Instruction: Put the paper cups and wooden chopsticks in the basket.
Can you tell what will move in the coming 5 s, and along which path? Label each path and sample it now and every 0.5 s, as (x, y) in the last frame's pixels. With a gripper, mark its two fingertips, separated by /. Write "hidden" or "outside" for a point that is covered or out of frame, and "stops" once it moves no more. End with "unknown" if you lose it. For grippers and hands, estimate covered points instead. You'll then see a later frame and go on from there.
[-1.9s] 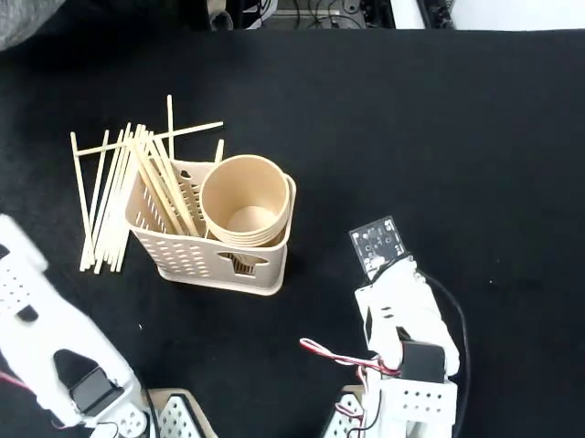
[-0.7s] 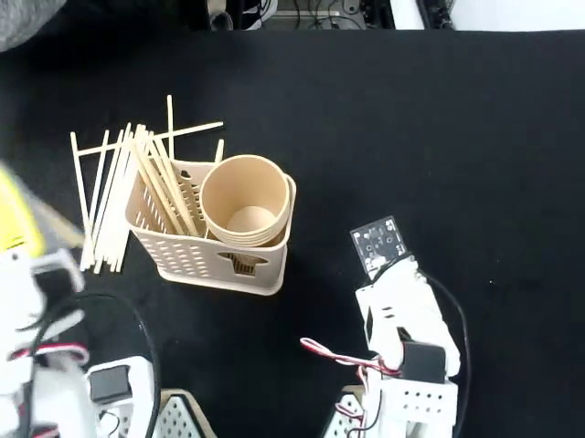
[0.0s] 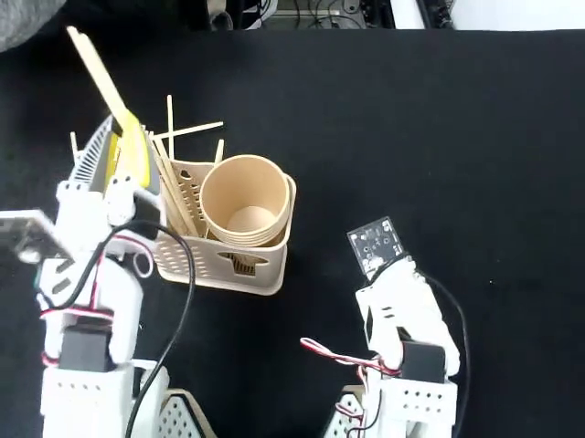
pair of wooden chopsticks: (125, 119) (172, 185) (175, 193) stops
wooden chopstick: (149, 139) (149, 139) (149, 139) (149, 139) (149, 139) (151, 137) (152, 126) (152, 118) stops
wooden chopstick: (82, 198) (82, 198) (82, 198) (82, 198) (82, 198) hidden hidden hidden (9, 187) (29, 164) (51, 132)
wooden chopstick: hidden (95, 201) (95, 201) (95, 201) (95, 201) hidden hidden hidden (7, 187) (30, 169) (106, 228)
wooden chopstick: hidden (104, 199) (104, 199) (104, 199) (104, 199) hidden hidden (81, 200) stops
wooden chopstick: hidden (112, 193) (112, 193) (112, 193) (112, 193) hidden (92, 208) stops
wooden chopstick: hidden (113, 203) (113, 203) (113, 203) (113, 203) hidden (98, 207) stops
left gripper: (112, 115)/(127, 111) (125, 137)/(165, 128) (37, 151)/(87, 130) (0, 173)/(37, 161) (66, 187)/(108, 181) (79, 186)/(99, 183) (78, 182)/(88, 181) (56, 171)/(65, 168) (18, 162)/(26, 158) (18, 147)/(29, 143) (38, 127)/(52, 123)

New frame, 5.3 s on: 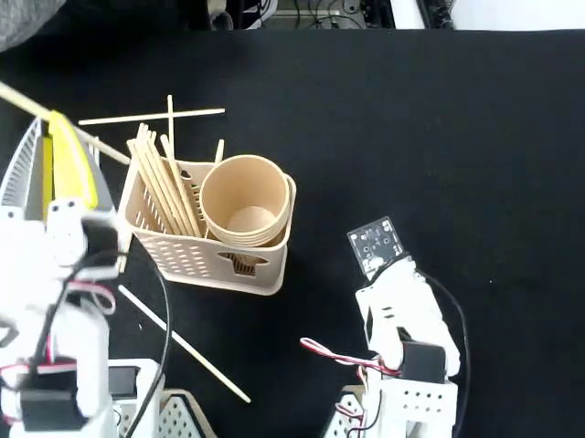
wooden chopstick: (53, 119) (110, 134) (150, 176) (157, 193) (157, 193) (160, 193) (165, 193) stops
wooden chopstick: (185, 344) (185, 344) (185, 344) (185, 344) (185, 344) (176, 348) (162, 355) (132, 330) (77, 257) (15, 167) (37, 156)
left gripper: (39, 117)/(55, 111) (100, 137)/(118, 133) (91, 177)/(126, 166) (38, 220)/(83, 204) (64, 286)/(103, 262) (95, 315)/(123, 291) (99, 310)/(116, 294) (75, 280)/(85, 271) (13, 213)/(19, 206) outside outside

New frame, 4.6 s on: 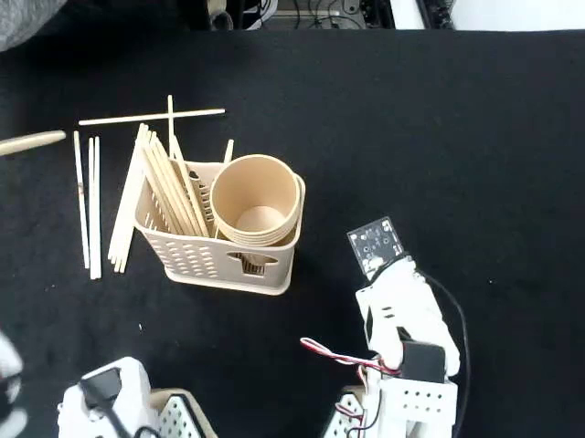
wooden chopstick: (2, 148) (37, 155) (56, 149) (116, 141) (129, 155) (159, 178) (168, 194) stops
left gripper: outside outside (12, 160)/(16, 154) (65, 123)/(83, 117) (86, 118)/(101, 113) (126, 129)/(149, 125) (41, 175)/(86, 160) outside outside outside outside

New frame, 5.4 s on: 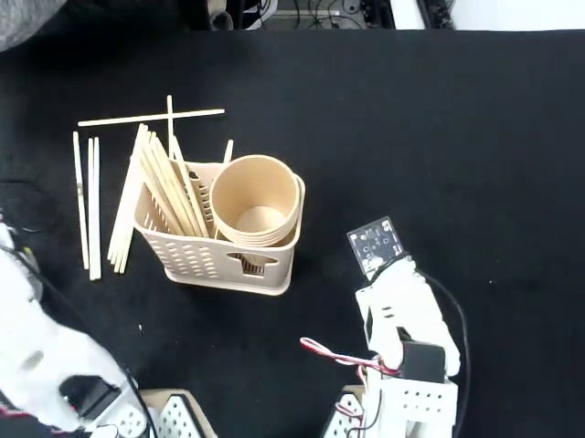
wooden chopstick: hidden (62, 261) (63, 263) (63, 263) (60, 261) (52, 257) (40, 203) (27, 148) (91, 149) (135, 172) (159, 200)
left gripper: (11, 272)/(27, 261) (64, 285)/(90, 277) (51, 273)/(97, 261) (33, 241)/(74, 228) (37, 236)/(67, 225) (42, 237)/(50, 234) (21, 180)/(30, 175) (0, 122)/(10, 117) (68, 136)/(84, 130) (82, 150)/(110, 141) (41, 175)/(89, 160)

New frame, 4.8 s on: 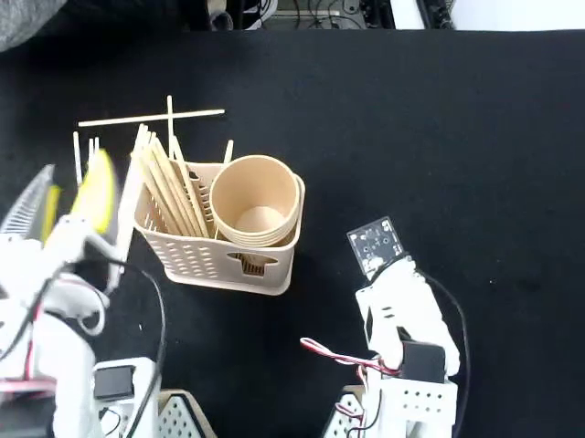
wooden chopstick: (81, 200) (81, 200) (81, 200) (81, 200) hidden (38, 203) hidden (62, 201) (62, 164) (105, 162) (149, 182)
wooden chopstick: (92, 208) (92, 208) (92, 208) (91, 208) hidden (66, 208) (66, 208) (66, 208) hidden hidden (66, 208)
wooden chopstick: (98, 207) (98, 207) (98, 207) (95, 207) hidden (73, 217) (73, 217) (73, 217) hidden hidden (73, 217)
left gripper: (52, 165)/(101, 150) (25, 189)/(70, 176) (39, 189)/(77, 180) (64, 182)/(94, 175) (61, 178)/(75, 174) (32, 168)/(42, 165) (5, 151)/(7, 148) (18, 126)/(29, 118) (13, 118)/(30, 111) (71, 128)/(86, 124) (109, 144)/(138, 138)

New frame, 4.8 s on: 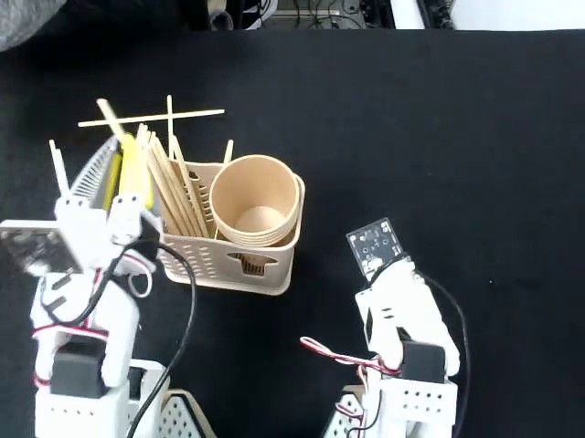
wooden chopstick: (137, 168) (162, 196) stops
left gripper: (116, 137)/(130, 134) (88, 152)/(132, 143) (48, 159)/(88, 152) (48, 172)/(82, 163) (50, 181)/(81, 172) (50, 181)/(67, 176) (33, 170)/(44, 166) (32, 176)/(55, 170) (44, 190)/(66, 185) (49, 197)/(65, 192) (34, 180)/(47, 175)

